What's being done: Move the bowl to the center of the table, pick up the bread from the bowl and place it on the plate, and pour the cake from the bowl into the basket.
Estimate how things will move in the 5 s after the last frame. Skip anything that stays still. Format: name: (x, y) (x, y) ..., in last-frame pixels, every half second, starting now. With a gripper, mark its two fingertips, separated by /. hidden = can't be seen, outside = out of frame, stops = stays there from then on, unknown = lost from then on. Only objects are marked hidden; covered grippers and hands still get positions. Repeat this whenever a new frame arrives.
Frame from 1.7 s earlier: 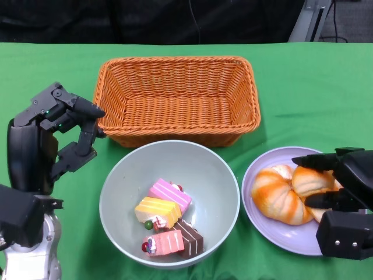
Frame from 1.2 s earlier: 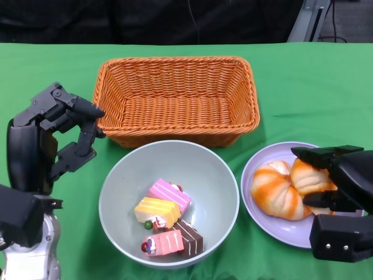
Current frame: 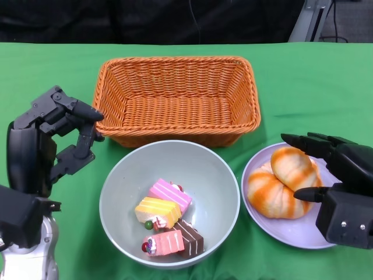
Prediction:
pale gray bowl: (170, 204) (170, 204) (170, 204) (170, 204) (170, 204) (170, 204) (170, 204) (170, 204) (165, 204) (158, 201) (158, 191)
yellow cake slice: (158, 212) (158, 212) (158, 212) (158, 212) (158, 212) (158, 212) (158, 212) (158, 212) (157, 213) (153, 212) (153, 207)
lilac-pink cake slice: (170, 196) (170, 196) (170, 196) (170, 196) (170, 196) (170, 196) (170, 196) (170, 196) (169, 196) (162, 193) (153, 191)
salmon-pink cake slice: (164, 243) (164, 243) (164, 243) (164, 243) (164, 243) (164, 243) (164, 243) (164, 243) (159, 244) (158, 238) (175, 227)
chocolate cake slice: (186, 238) (186, 238) (186, 238) (186, 238) (186, 238) (186, 238) (186, 238) (186, 238) (183, 236) (183, 229) (188, 213)
left black robot gripper: (90, 121)/(103, 117) (87, 123)/(101, 118) (86, 125)/(100, 121) (89, 144)/(103, 130) (86, 208)/(110, 154) (87, 244)/(124, 207) (86, 262)/(129, 238) (106, 259)/(146, 236) (105, 258)/(144, 236) (109, 259)/(141, 237) (128, 252)/(153, 236)
right black robot gripper: (294, 194)/(282, 136) (292, 165)/(288, 107) (291, 158)/(285, 119) (274, 166)/(269, 158) (265, 165)/(262, 160) (263, 161)/(261, 155) (260, 159)/(258, 154) (254, 164)/(253, 160) (254, 164)/(251, 160) stops

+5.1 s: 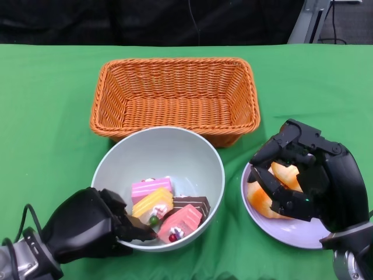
pale gray bowl: (158, 189) (161, 178) (157, 138) (170, 102) (187, 68) (201, 56) (211, 59) (214, 47) (218, 26) (204, 19) (192, 17)
yellow cake slice: (153, 206) (157, 196) (158, 159) (163, 140) hidden hidden hidden hidden hidden (152, 111) (152, 111)
lilac-pink cake slice: (152, 190) (153, 184) (155, 149) (163, 134) hidden hidden hidden hidden (171, 108) stops
salmon-pink cake slice: (180, 224) (182, 210) (185, 160) (189, 135) hidden hidden hidden hidden (182, 86) stops
chocolate cake slice: (189, 209) (190, 199) (193, 154) hidden hidden hidden hidden hidden (195, 98) stops
left black robot gripper: (132, 250)/(156, 236) (136, 237)/(149, 223) (140, 205)/(144, 184) (153, 167)/(145, 134) (174, 123)/(159, 76) (197, 101)/(179, 52) (212, 87)/(189, 46) (211, 59)/(183, 35) (207, 28)/(177, 17) (183, 9)/(164, 16) (169, 3)/(157, 17)
right black robot gripper: (252, 167)/(250, 162) (252, 169)/(249, 164) (252, 169)/(249, 164) (248, 177)/(243, 173) (238, 191)/(232, 186) (235, 198)/(228, 193) (235, 199)/(229, 195) (234, 200)/(227, 196) stops

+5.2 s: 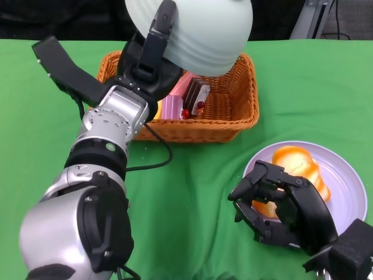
pale gray bowl: (190, 16) (191, 9) (180, 7) (162, 15) (155, 53) (156, 106) (156, 153) (159, 189) (161, 197) (161, 188) (161, 188)
left black robot gripper: (170, 1)/(156, 16) (185, 10)/(154, 8) (183, 36)/(152, 13) (169, 75)/(152, 38) (148, 123)/(152, 101) (136, 173)/(146, 164) (128, 215)/(138, 212) (123, 243)/(131, 242) (124, 249)/(133, 247) (128, 243)/(140, 240) (126, 225)/(138, 196)
right black robot gripper: (235, 202)/(228, 198) (236, 201)/(229, 197) (237, 196)/(230, 192) (237, 189)/(231, 185) (237, 185)/(231, 180) (237, 183)/(232, 179) (239, 180)/(234, 176) (242, 179)/(236, 175) (242, 182)/(236, 177) (241, 186)/(235, 181) (241, 187)/(234, 182)

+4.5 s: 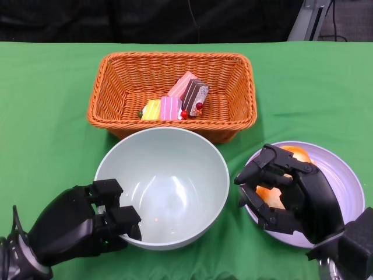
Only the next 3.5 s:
left black robot gripper: (128, 243)/(140, 240) (126, 225)/(138, 196) (124, 207)/(135, 153) (129, 183)/(138, 119) (137, 183)/(147, 158) (145, 183)/(155, 191) (156, 192)/(162, 209) (163, 198)/(166, 222)
right black robot gripper: (241, 186)/(235, 181) (241, 187)/(234, 182) (240, 188)/(234, 183) (240, 189)/(234, 184) (238, 186)/(232, 181) (234, 185)/(229, 181) (223, 197)/(218, 193) (220, 204)/(214, 200)

